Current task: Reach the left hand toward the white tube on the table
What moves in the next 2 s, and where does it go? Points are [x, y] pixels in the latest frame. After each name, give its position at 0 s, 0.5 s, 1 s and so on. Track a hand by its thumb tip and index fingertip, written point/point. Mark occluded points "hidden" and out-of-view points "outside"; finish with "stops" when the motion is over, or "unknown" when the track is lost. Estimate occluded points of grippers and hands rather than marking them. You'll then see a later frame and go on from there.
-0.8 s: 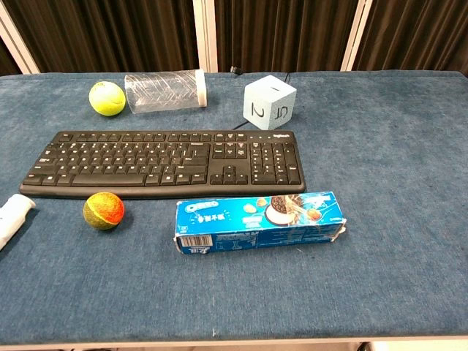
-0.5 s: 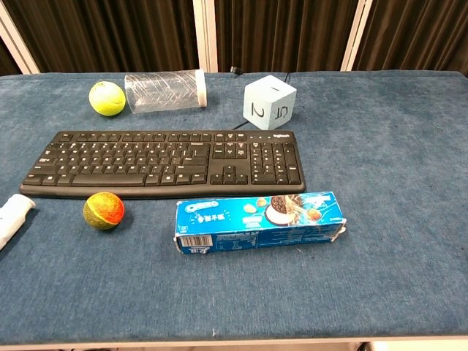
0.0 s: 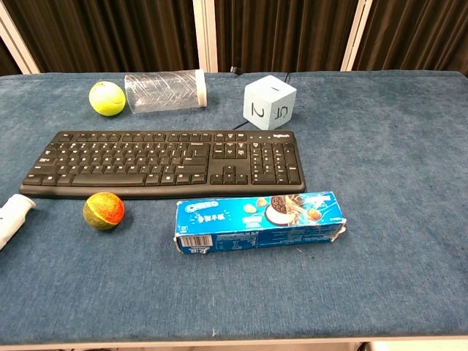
left black robot hand: outside outside [7, 199]/[51, 177] [7, 178]/[39, 154] [0, 143]/[14, 115]

